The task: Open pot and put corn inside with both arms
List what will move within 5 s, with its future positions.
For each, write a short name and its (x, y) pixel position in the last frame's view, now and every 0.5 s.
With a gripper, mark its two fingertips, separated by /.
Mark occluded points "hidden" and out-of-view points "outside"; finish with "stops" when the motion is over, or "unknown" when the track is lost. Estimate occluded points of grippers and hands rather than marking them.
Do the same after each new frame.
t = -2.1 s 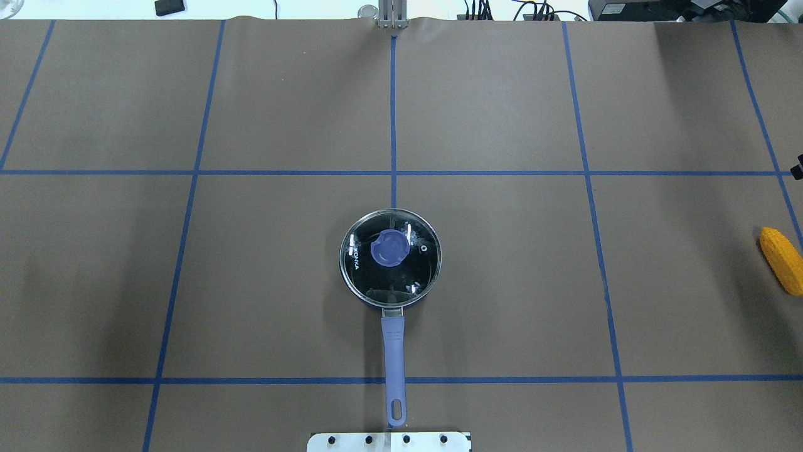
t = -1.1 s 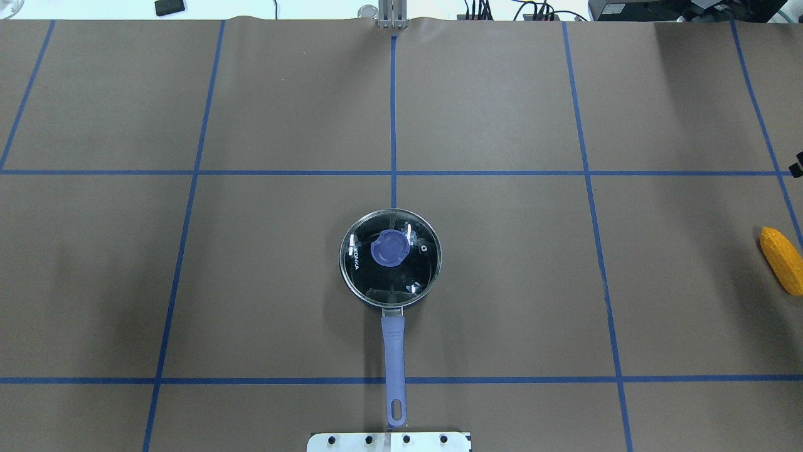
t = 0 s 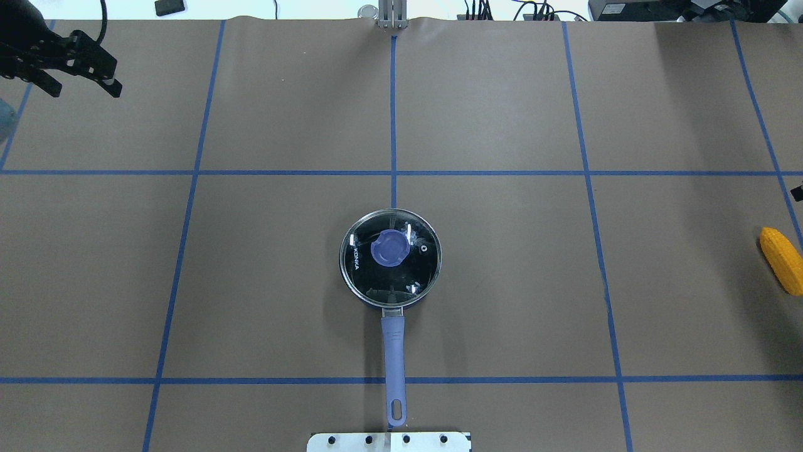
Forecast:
yellow corn cob: (782, 261) (782, 261) (782, 261) (782, 261) (782, 261) (782, 261) (782, 261) (782, 261) (781, 259) (775, 250) (764, 237)
robot's left gripper: (62, 92)/(118, 93) (131, 108)/(188, 106) (204, 138)/(261, 133) (259, 162)/(317, 158) (285, 181)/(343, 178) (286, 182)/(345, 180) (286, 182)/(345, 180) (285, 183)/(344, 180) (284, 183)/(342, 181) (289, 182)/(347, 179) (322, 191)/(379, 189)
robot's right gripper: (795, 196)/outside (795, 208)/outside (790, 226)/outside (786, 245)/outside (779, 255)/outside (785, 268)/outside (782, 271)/outside (779, 273)/(801, 257) (779, 267)/(792, 258) (765, 254)/(778, 245) (746, 235)/(758, 226)

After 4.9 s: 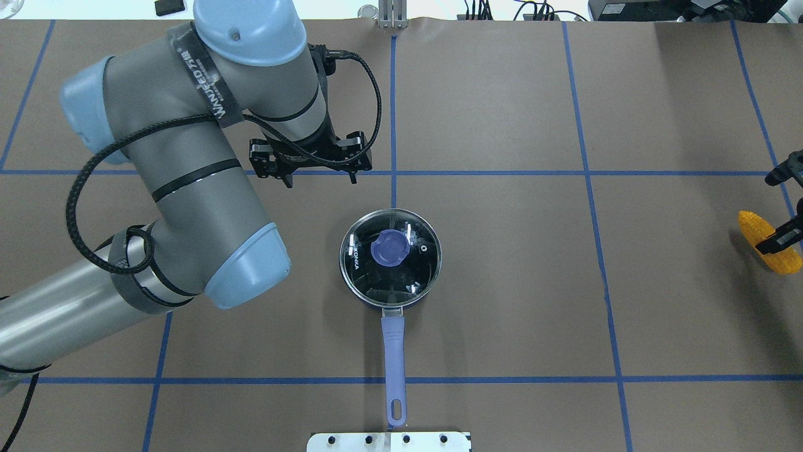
glass lid with blue knob: (390, 257) (390, 257) (390, 257) (390, 257) (391, 257) (392, 256) (387, 248) (374, 234) (337, 219) (282, 205) (240, 198)
yellow corn cob: (769, 242) (752, 225) (738, 208) (738, 208) (737, 208) (735, 206) (715, 203) (657, 200) (581, 205) (491, 216) (418, 235)
robot's left gripper: (313, 185)/(371, 182) (338, 208)/(394, 209) (358, 223)/(411, 223) (362, 237)/(415, 238) (367, 250)/(418, 251) (373, 252)/(412, 254) (372, 243)/(410, 244) (365, 229)/(404, 230) (309, 209)/(347, 211) (257, 197)/(294, 203) (215, 189)/(251, 197)
robot's right gripper: (751, 241)/(764, 232) (736, 225)/(749, 216) (728, 217)/(741, 209) (727, 216)/(740, 208) (727, 216)/(740, 208) (727, 216)/(740, 207) (715, 210)/(728, 201) (667, 204)/(681, 197) (562, 211)/(577, 207) (478, 221)/(495, 219) (409, 240)/(428, 237)

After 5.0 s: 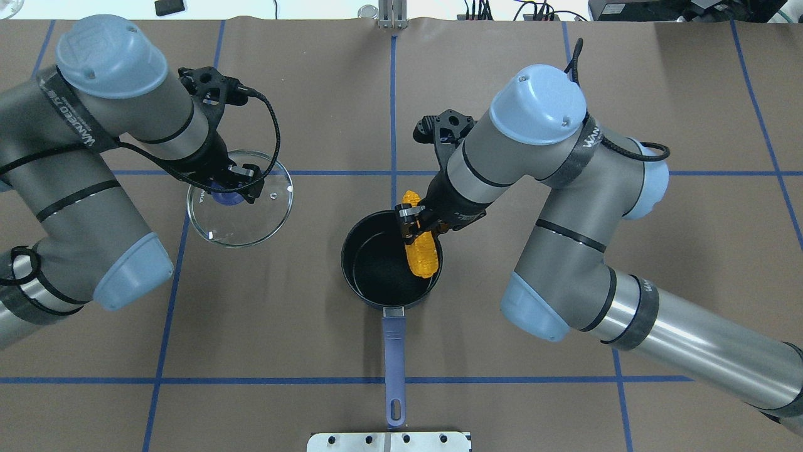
glass lid with blue knob: (240, 198) (186, 198) (130, 212) (117, 219) (122, 224) stops
yellow corn cob: (418, 235) (393, 257) (405, 262) stops
robot's left gripper: (215, 189)/(251, 197) (163, 187)/(197, 196) (94, 201)/(126, 212) (88, 213)/(119, 223) (98, 218)/(128, 228) (54, 184)/(97, 194) outside outside outside outside outside
robot's right gripper: (409, 240)/(428, 237) (371, 259)/(406, 253) (366, 257)/(415, 248) (378, 232)/(426, 225) (383, 225)/(431, 218) (404, 202)/(451, 195) (463, 150)/(509, 144) (579, 118)/(629, 115) (720, 121)/(774, 113) outside outside

